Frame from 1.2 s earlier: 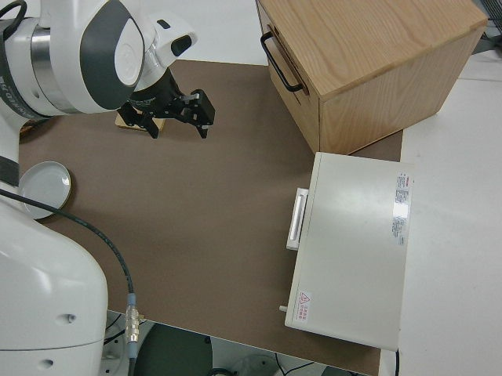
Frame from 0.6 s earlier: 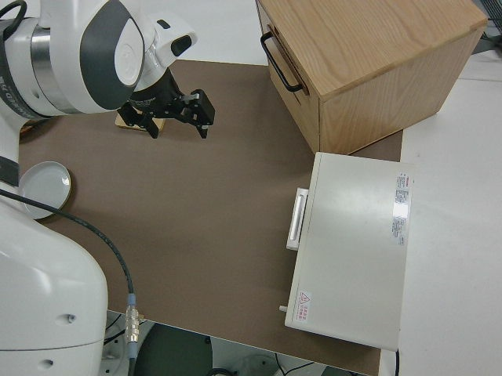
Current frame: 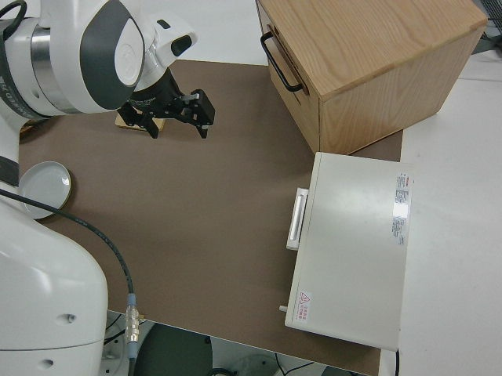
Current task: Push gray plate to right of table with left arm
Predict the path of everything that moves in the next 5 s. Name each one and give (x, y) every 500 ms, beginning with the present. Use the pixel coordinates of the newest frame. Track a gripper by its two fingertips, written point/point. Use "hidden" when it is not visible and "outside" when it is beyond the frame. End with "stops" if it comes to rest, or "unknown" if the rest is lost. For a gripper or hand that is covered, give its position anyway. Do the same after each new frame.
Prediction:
gray plate: (44, 190) (44, 190) (44, 190) (44, 190) (44, 190) (44, 190) (50, 191) (65, 192) (81, 194) (107, 196) (136, 199)
left gripper: outside outside outside outside outside outside (34, 196)/(31, 197) (47, 196)/(44, 197) (60, 196)/(58, 197) (84, 199)/(82, 200) (113, 203)/(110, 204)

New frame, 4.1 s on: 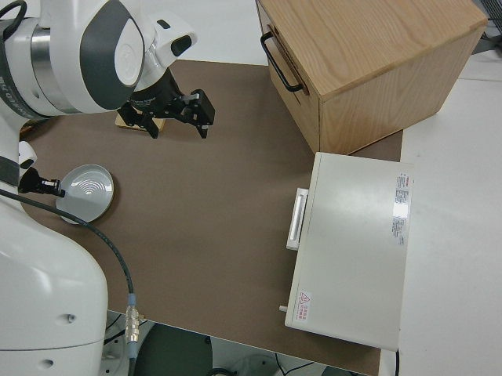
gray plate: (85, 194) (114, 197) (144, 200) (172, 203) (180, 206) stops
left gripper: (64, 196)/(61, 197) (92, 200)/(90, 201) (120, 204)/(118, 205) (147, 208)/(145, 209) (154, 211)/(151, 212) (152, 205)/(139, 207) (142, 195)/(118, 197) (111, 176)/(84, 179) outside outside outside

